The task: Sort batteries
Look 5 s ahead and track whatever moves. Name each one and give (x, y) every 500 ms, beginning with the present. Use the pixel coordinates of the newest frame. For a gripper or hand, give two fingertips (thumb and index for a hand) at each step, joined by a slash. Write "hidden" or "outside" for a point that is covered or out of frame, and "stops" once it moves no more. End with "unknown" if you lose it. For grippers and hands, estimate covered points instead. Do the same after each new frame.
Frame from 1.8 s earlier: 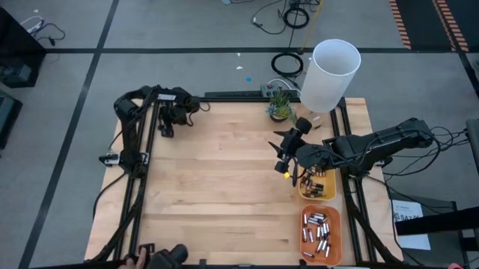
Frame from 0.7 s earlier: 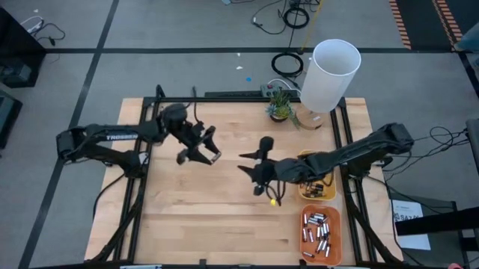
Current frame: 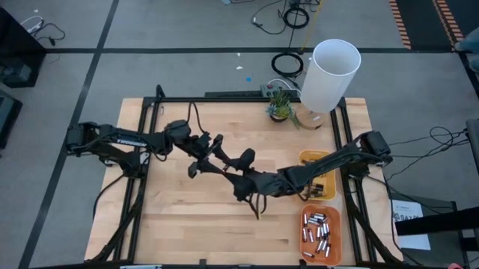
silver battery: (226, 167) (225, 168) (246, 174) (267, 179) (277, 195) (286, 216) hidden hidden hidden hidden (310, 229)
robot's left gripper: (231, 164)/(224, 173) (232, 163)/(224, 174) (230, 151)/(222, 164) (225, 155)/(216, 168) (219, 171)/(209, 183) (207, 177)/(197, 193) (203, 177)/(194, 194) (196, 156)/(194, 173) (189, 144)/(191, 160) (175, 124)/(185, 129) (165, 110)/(174, 112)
robot's right gripper: (223, 172)/(223, 160) (224, 167)/(224, 164) (232, 164)/(232, 163) (269, 176)/(270, 175) (278, 196)/(278, 194) (285, 217)/(286, 216) (303, 232)/(304, 231) (322, 229)/(327, 223) (289, 203)/(293, 192) (226, 149)/(228, 139) (222, 143)/(224, 132)

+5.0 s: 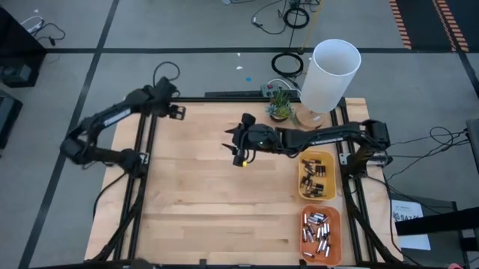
robot's left gripper: (165, 110)/(174, 112) (166, 104)/(174, 105) (159, 110)/(165, 111) (163, 113)/(166, 114) (165, 112)/(166, 113) (194, 117)/(194, 117) (203, 137)/(204, 137) (218, 156)/(218, 157) (219, 157)/(218, 157) (219, 147)/(219, 147) (219, 120)/(220, 120)
robot's right gripper: (222, 143)/(224, 132) (231, 147)/(233, 136) (232, 148)/(234, 138) (236, 151)/(238, 140) (234, 149)/(236, 139) (236, 148)/(238, 137) (256, 149)/(261, 140) (284, 147)/(292, 141) (301, 146)/(311, 142) (303, 141)/(312, 137) (303, 138)/(312, 134)

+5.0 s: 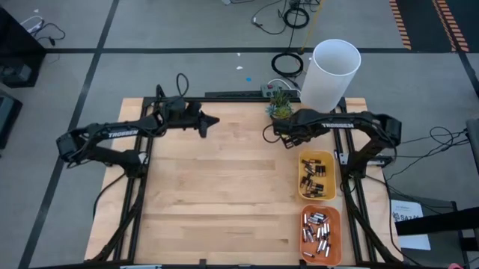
robot's right gripper: (303, 138)/(312, 134) (302, 138)/(311, 133) (317, 144)/(327, 145) (323, 147)/(333, 149) (327, 150)/(337, 150) (333, 151)/(340, 150) (328, 147)/(335, 146) (331, 153)/(337, 152) (327, 149)/(333, 148) (330, 152)/(337, 151) (333, 153)/(339, 152)

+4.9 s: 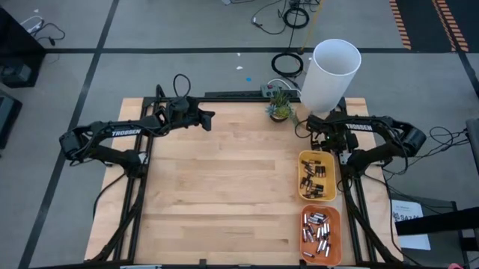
robot's right gripper: (333, 152)/(339, 151) (329, 153)/(335, 152) (324, 148)/(330, 147) (329, 149)/(335, 148) (328, 154)/(334, 152) (326, 155)/(332, 154) (325, 149)/(331, 148) (328, 152)/(334, 150) (327, 157)/(332, 155) (326, 155)/(326, 155) (303, 138)/(304, 138)

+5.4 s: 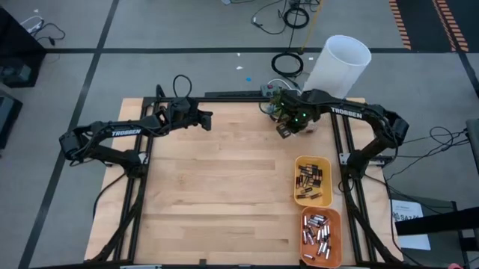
white table lamp: (333, 79) (344, 88) (349, 89) (356, 91) (359, 108) stops
robot's right gripper: (292, 131)/(292, 131) (283, 134)/(283, 134) (285, 145)/(285, 145) (282, 150)/(282, 150) (282, 150)/(282, 150) (282, 150)/(282, 150) (282, 151)/(282, 150) (280, 154)/(281, 154) (278, 161)/(278, 161) (275, 170)/(275, 170) (268, 173)/(268, 173)

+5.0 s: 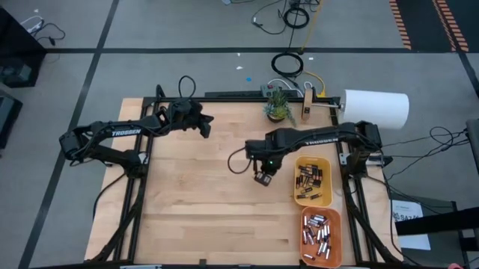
hand on the left: outside outside outside outside outside outside outside outside (222, 262)/(210, 253) (200, 265)/(186, 258) (187, 266)/(172, 262)
robot's left gripper: (214, 118)/(214, 118) (216, 121)/(216, 122) (219, 118)/(219, 118) (226, 119)/(227, 120) (234, 108)/(237, 113) (278, 93)/(280, 100) (296, 91)/(297, 96) (268, 44)/(271, 51) (252, 54)/(253, 59) (239, 61)/(240, 65) (224, 59)/(225, 64)
robot's right gripper: (268, 173)/(268, 173) (296, 216)/(296, 215) (318, 240)/(318, 239) (325, 241)/(329, 234) (326, 239)/(331, 228) (311, 214)/(317, 208) (305, 208)/(313, 204) (298, 156)/(306, 150) (305, 105)/(314, 97) (311, 98)/(315, 91) (318, 103)/(319, 94)

